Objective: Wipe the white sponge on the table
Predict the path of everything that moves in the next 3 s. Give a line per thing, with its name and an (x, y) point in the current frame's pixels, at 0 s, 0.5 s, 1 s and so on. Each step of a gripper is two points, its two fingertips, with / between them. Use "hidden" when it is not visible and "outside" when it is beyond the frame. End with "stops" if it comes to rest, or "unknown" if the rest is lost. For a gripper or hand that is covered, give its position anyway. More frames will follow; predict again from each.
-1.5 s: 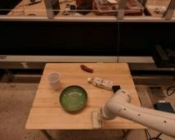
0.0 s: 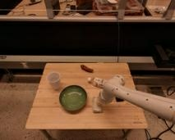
white sponge: (97, 105) (105, 109) (109, 112) (99, 117) (91, 118) (89, 114) (89, 110)
robot's right gripper: (101, 104)/(98, 104) (112, 106)/(108, 105) (115, 112)/(111, 112) (105, 117)/(101, 118) (95, 116)/(91, 117) (92, 111)/(88, 111) (94, 106)/(91, 106)

